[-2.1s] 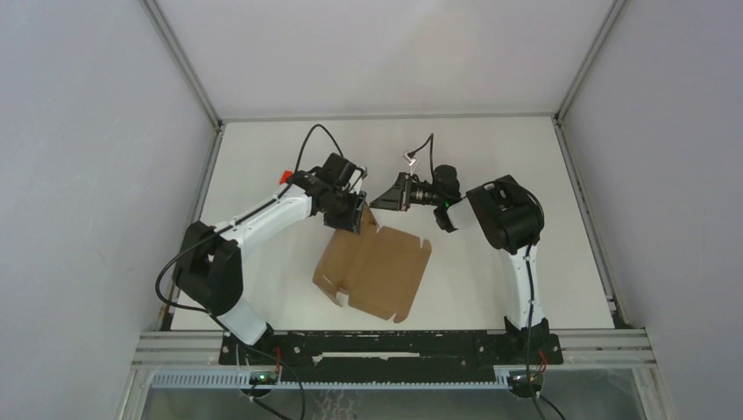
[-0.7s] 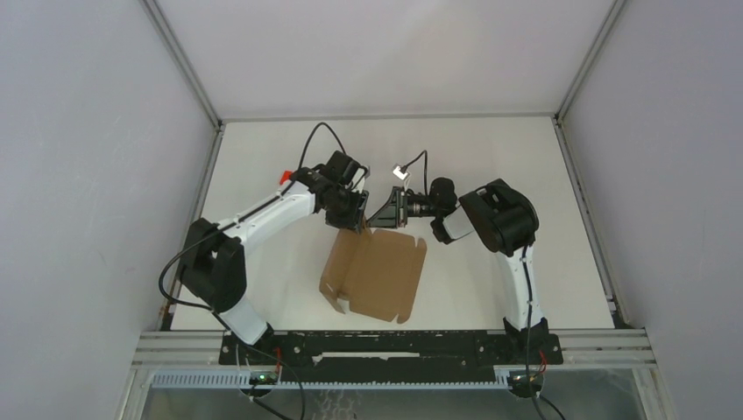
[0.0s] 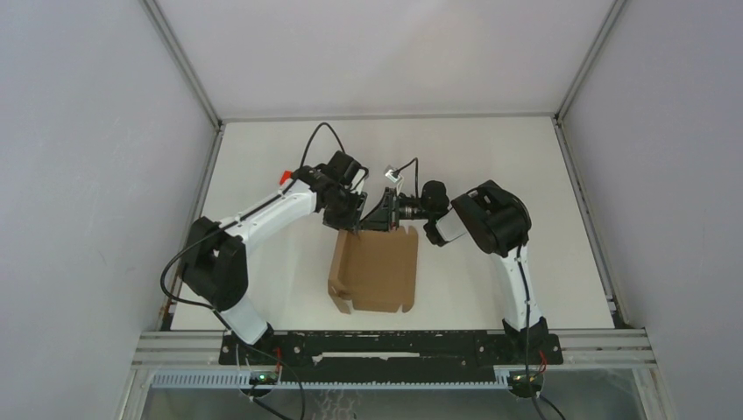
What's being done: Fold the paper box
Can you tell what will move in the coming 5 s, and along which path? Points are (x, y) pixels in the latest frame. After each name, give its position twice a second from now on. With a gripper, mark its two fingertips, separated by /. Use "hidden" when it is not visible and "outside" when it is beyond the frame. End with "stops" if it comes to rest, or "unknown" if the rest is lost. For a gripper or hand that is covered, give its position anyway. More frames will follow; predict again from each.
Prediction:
brown cardboard box: (374, 267) (375, 265) (374, 266) (373, 269) (375, 273) (381, 277) (387, 277) (387, 277) (388, 278) stops
robot's left gripper: (345, 230)/(357, 233) (344, 229)/(355, 233) (344, 228)/(355, 232) (349, 224)/(359, 229) (365, 225)/(375, 231) (377, 225)/(385, 232) (383, 225)/(391, 233) (384, 224)/(392, 231) (385, 226)/(393, 233) (386, 225)/(394, 233) (385, 214)/(394, 222)
robot's right gripper: (358, 225)/(359, 222) (355, 224)/(355, 219) (356, 225)/(357, 221) (380, 227)/(381, 220) (385, 224)/(392, 215) (401, 238)/(408, 230) (397, 231)/(400, 227) (395, 231)/(403, 224) (398, 226)/(406, 218) stops

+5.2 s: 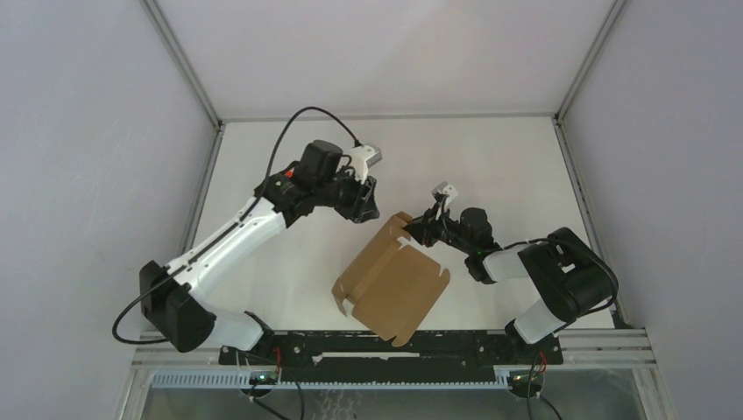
brown cardboard box: (391, 282) (391, 282) (393, 283) (397, 283) (399, 283) (399, 283) (394, 282) (387, 281) (377, 277) (370, 274) (370, 274)
robot's left gripper: (371, 208)/(379, 214) (367, 231)/(371, 233) (370, 231)/(374, 234) (374, 237)/(379, 240) (374, 238)/(378, 241) (371, 239)/(378, 243) (366, 235)/(375, 240) (365, 239)/(374, 245) (368, 239)/(377, 244) (307, 224)/(310, 223) (310, 247)/(310, 247)
robot's right gripper: (402, 224)/(405, 222) (402, 225)/(404, 223) (401, 225)/(404, 223) (401, 226)/(404, 223) (402, 230)/(412, 220) (414, 232)/(423, 225) (394, 266)/(402, 259) (390, 281)/(396, 278) stops

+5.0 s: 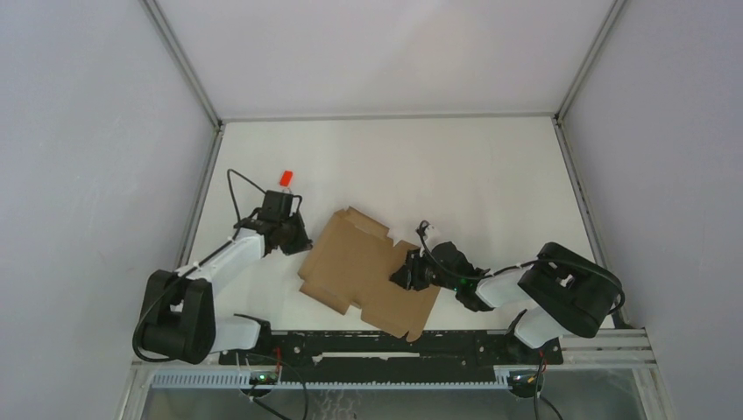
brown cardboard box: (370, 274) (377, 275) (383, 276) (388, 278) stops
robot's left gripper: (311, 246)/(311, 246) (335, 238)/(335, 238) (350, 234)/(354, 233) (362, 237)/(366, 236) (368, 244)/(373, 244) (366, 245)/(375, 244) (367, 247)/(376, 247) (369, 249)/(379, 249) stops

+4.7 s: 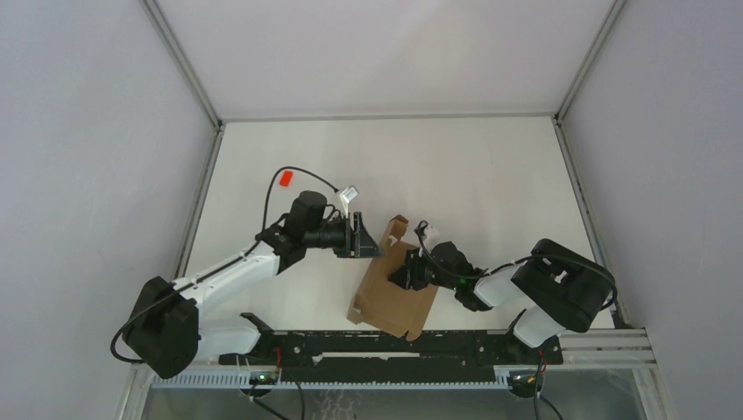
robot's left gripper: (374, 253)/(383, 253) (368, 252)/(378, 252) (360, 256)/(372, 256) (361, 257)/(373, 258) (358, 261)/(371, 263) (359, 263)/(373, 266) (359, 263)/(371, 266) (363, 262)/(374, 267) (359, 260)/(369, 265) (364, 256)/(373, 263) (366, 258)/(375, 266)
robot's right gripper: (389, 276)/(394, 274) (388, 276)/(394, 275) (388, 276)/(394, 275) (388, 277)/(394, 275) (388, 277)/(394, 276) (389, 278)/(394, 276) (392, 278)/(397, 276) (394, 277)/(400, 276) (418, 243)/(424, 243) (429, 228)/(434, 228) (417, 225)/(420, 223)

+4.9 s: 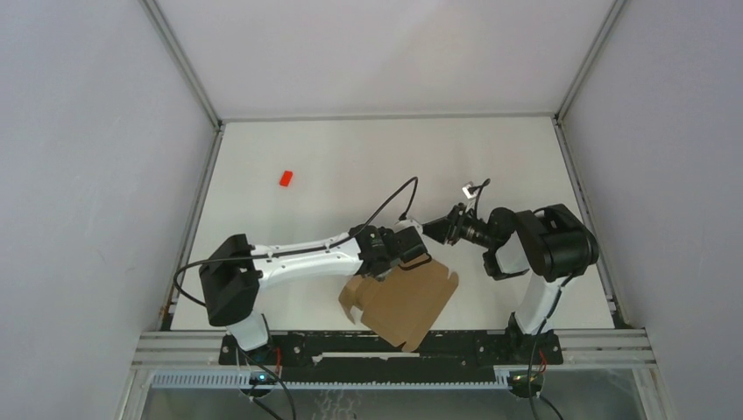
brown cardboard box: (398, 292) (398, 296) (398, 296) (398, 296) (394, 293) (390, 290) (387, 286) (384, 284) (383, 283) (383, 276) (386, 269)
robot's left gripper: (366, 258)/(375, 265) (366, 259)/(374, 267) (367, 260)/(375, 268) (367, 261)/(376, 269) (368, 263)/(376, 271) (365, 262)/(374, 270) (361, 261)/(371, 268) (358, 260)/(369, 267) (356, 260)/(367, 268) (358, 249)/(372, 258) (354, 220)/(371, 227)
robot's right gripper: (419, 226)/(421, 224) (413, 233)/(415, 231) (411, 239)/(413, 236) (407, 249)/(409, 245) (398, 247)/(401, 241) (387, 241)/(390, 234) (380, 235)/(382, 231) (372, 232)/(375, 228) (371, 230)/(373, 228) (376, 220)/(378, 219) (398, 226)/(398, 226)

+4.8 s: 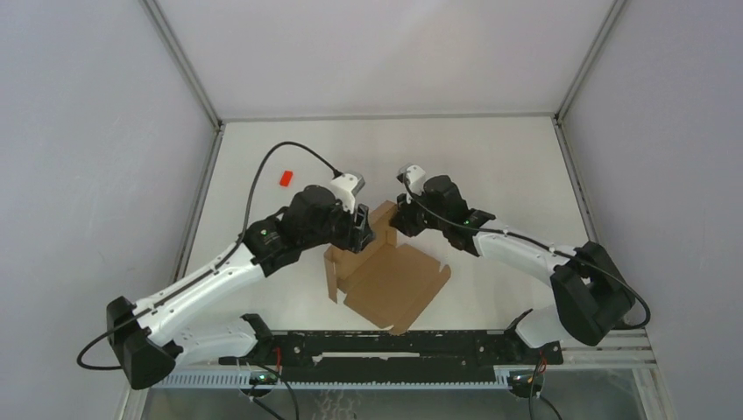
brown cardboard box: (384, 268) (391, 273) (396, 270) (397, 262) (397, 255) (395, 258) (391, 258) (392, 258) (389, 259) (384, 262) (382, 263)
robot's left gripper: (359, 227)/(375, 235) (342, 210)/(359, 215) (330, 218)/(347, 219) (323, 226)/(339, 225) (307, 245)/(317, 243) (313, 264)/(324, 258) (327, 259)/(337, 254) (334, 257)/(344, 254) (342, 263)/(352, 261) stops
robot's right gripper: (391, 222)/(392, 222) (413, 234)/(413, 234) (424, 248)/(424, 248) (435, 246)/(435, 246) (436, 234)/(436, 234) (431, 237)/(431, 237) (425, 238)/(425, 238) (423, 238)/(423, 238) (421, 240)/(421, 240) (416, 244)/(416, 244) (416, 247)/(416, 247)

